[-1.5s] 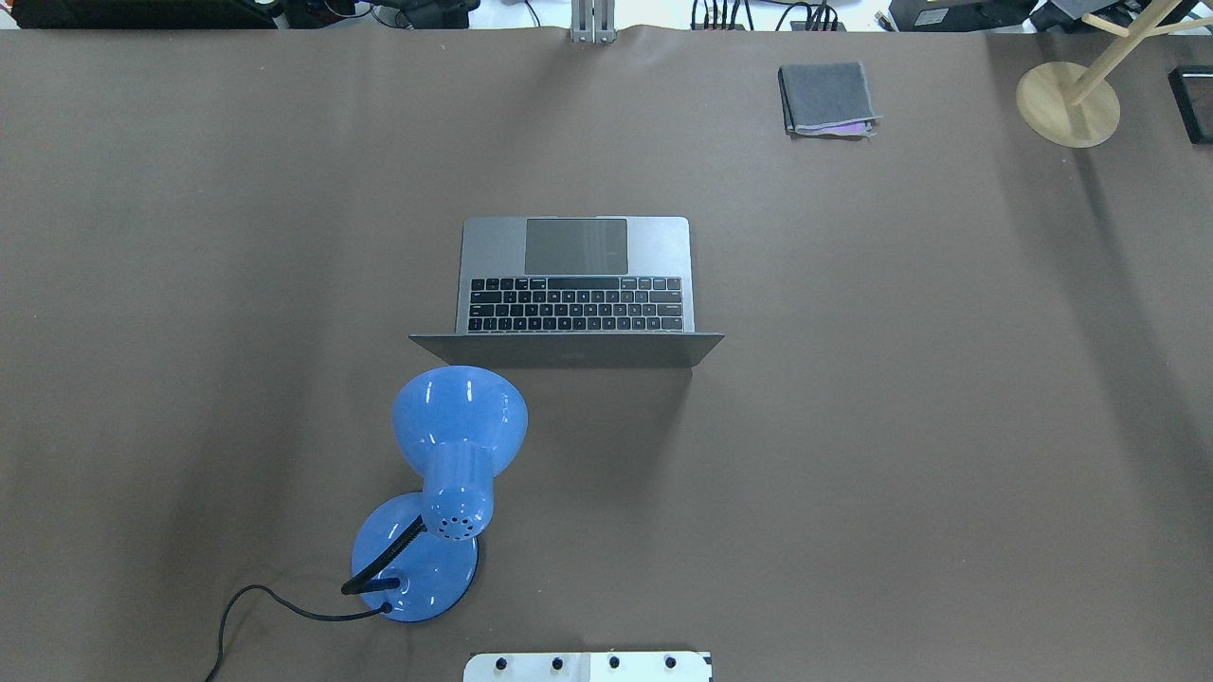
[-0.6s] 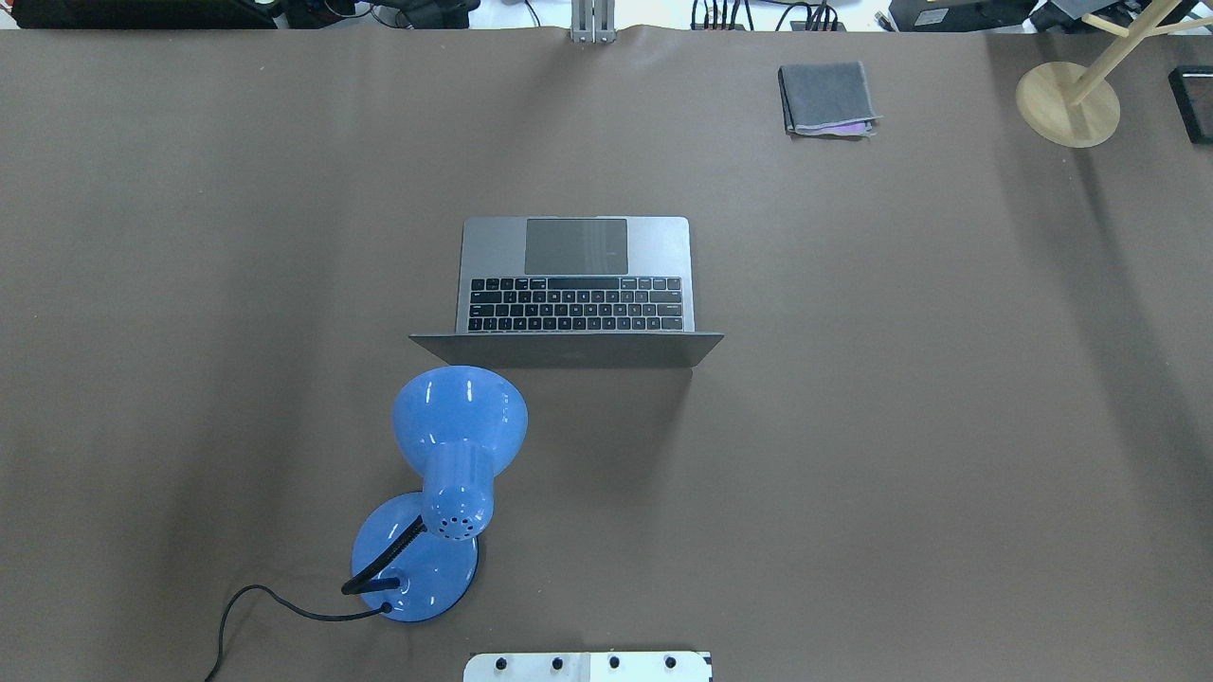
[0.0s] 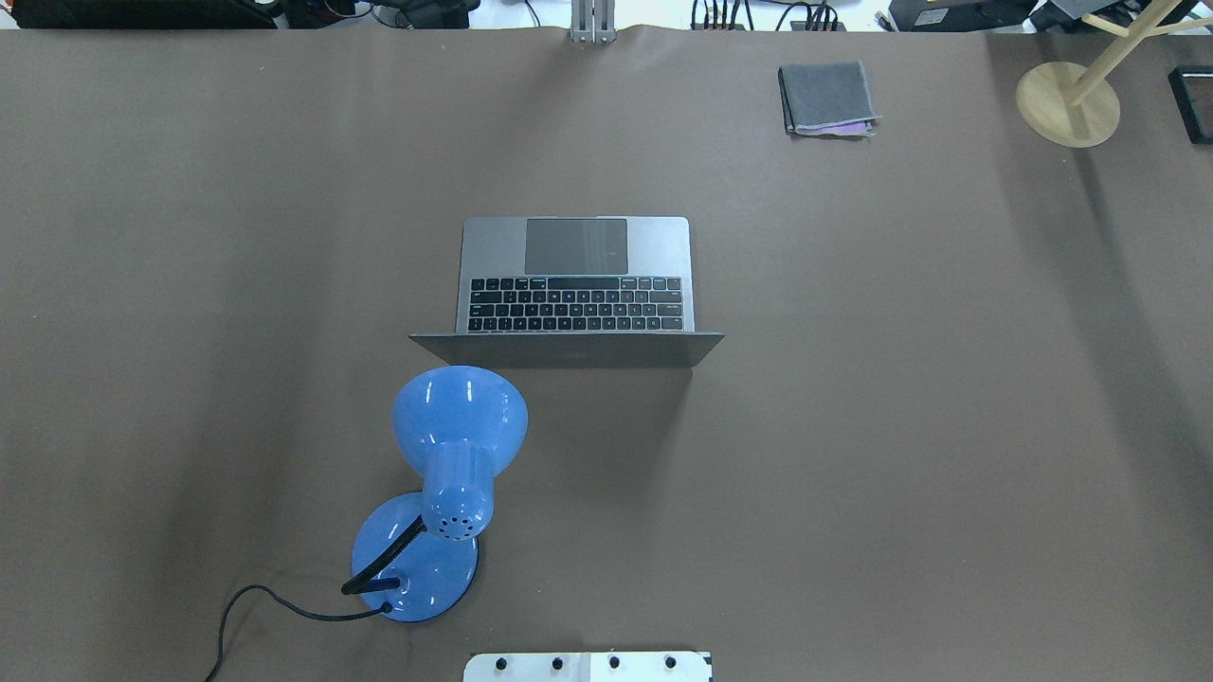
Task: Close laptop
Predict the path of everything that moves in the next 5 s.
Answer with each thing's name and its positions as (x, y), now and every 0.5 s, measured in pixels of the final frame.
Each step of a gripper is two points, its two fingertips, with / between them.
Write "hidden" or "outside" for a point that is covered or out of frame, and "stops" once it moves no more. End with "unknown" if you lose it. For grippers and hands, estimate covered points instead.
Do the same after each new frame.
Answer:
robot's left gripper: outside outside outside outside outside outside outside outside (99, 166)/(165, 158) (225, 254)/(265, 243) (329, 327)/(329, 327)
robot's right gripper: outside outside outside outside outside outside outside (1167, 136)/outside (964, 172)/(1032, 181) (862, 249)/(926, 264) (829, 341)/(832, 341)

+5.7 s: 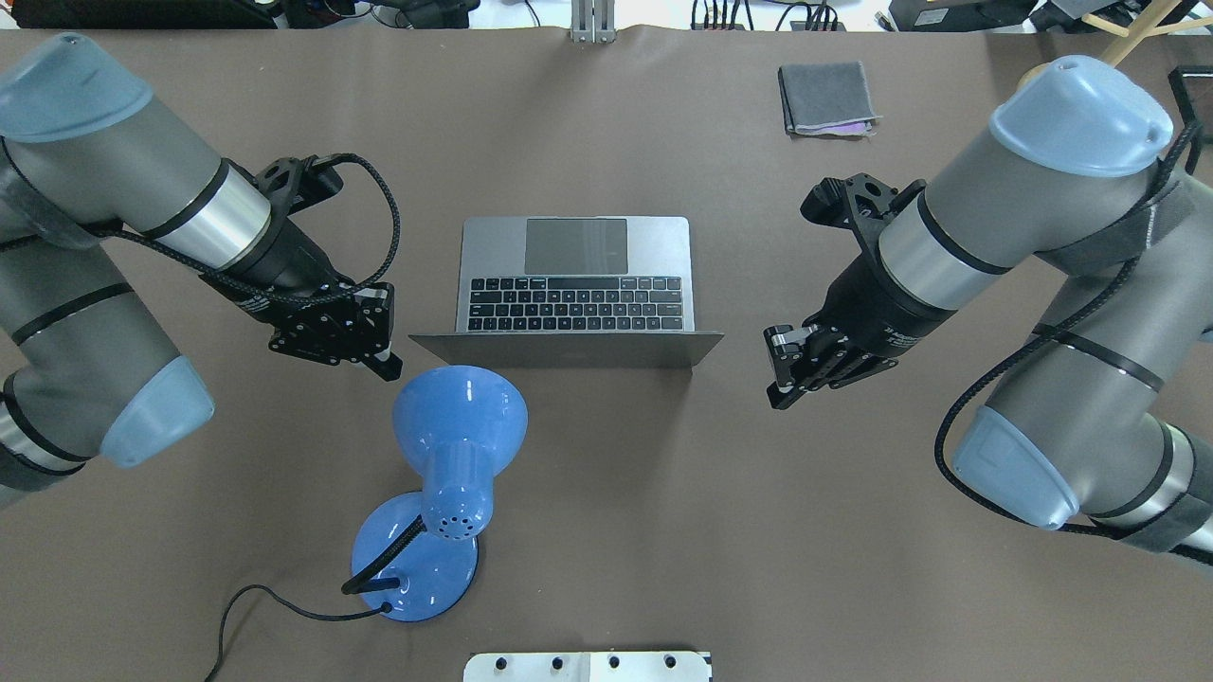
robot's left gripper: (397, 373)/(397, 373) (407, 389)/(407, 389) (419, 400)/(419, 400) (441, 405)/(441, 405) (462, 391)/(462, 391) (470, 344)/(470, 344) (477, 300)/(477, 300) (486, 272)/(486, 272) (489, 254)/(489, 254) (493, 249)/(493, 249) (496, 237)/(496, 237)
robot's right gripper: (775, 400)/(775, 400) (744, 398)/(744, 398) (710, 377)/(710, 377) (706, 360)/(706, 360) (701, 342)/(701, 342) (695, 312)/(695, 312) (687, 277)/(687, 277) (674, 233)/(674, 233) (652, 205)/(652, 205) (644, 195)/(644, 195) (640, 208)/(640, 208)

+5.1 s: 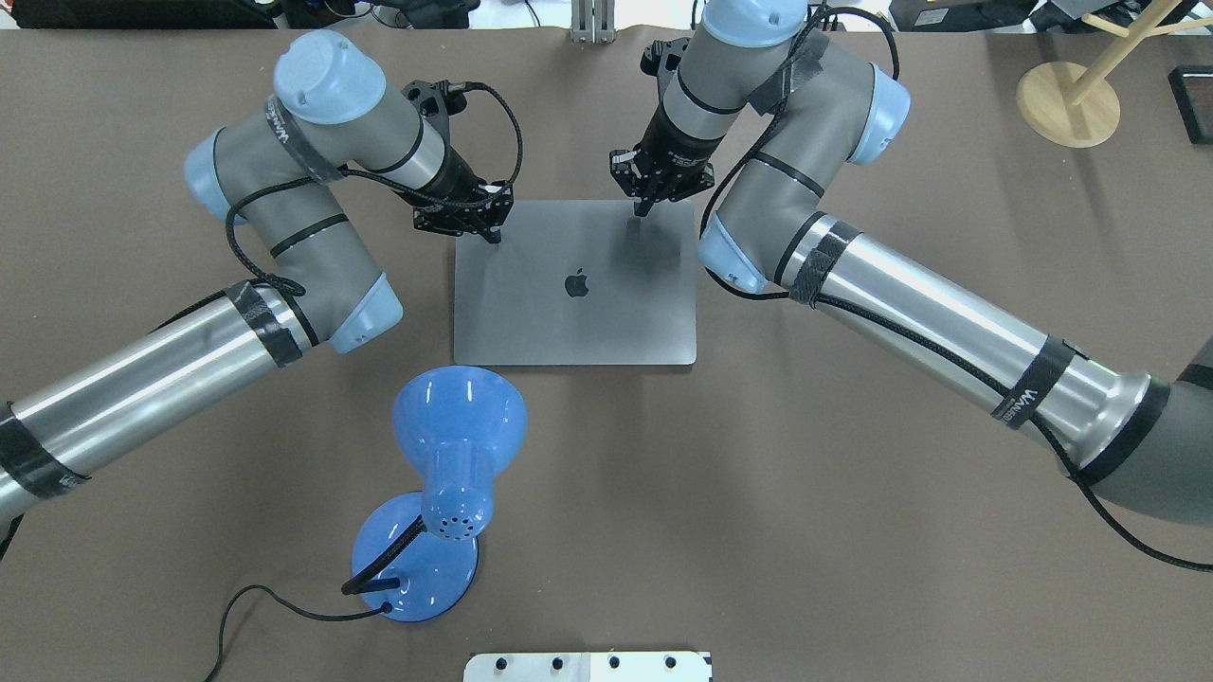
robot's left gripper: (497, 238)/(497, 238) (502, 247)/(502, 247) (505, 223)/(506, 223) (347, 163)/(400, 146) (31, 84)/(121, 85) outside outside outside outside stops
robot's right gripper: (639, 210)/(639, 210) (638, 218)/(638, 218) (641, 188)/(642, 188) (728, 125)/(753, 133) (964, 95)/(1033, 99) (1211, 149)/outside outside outside stops

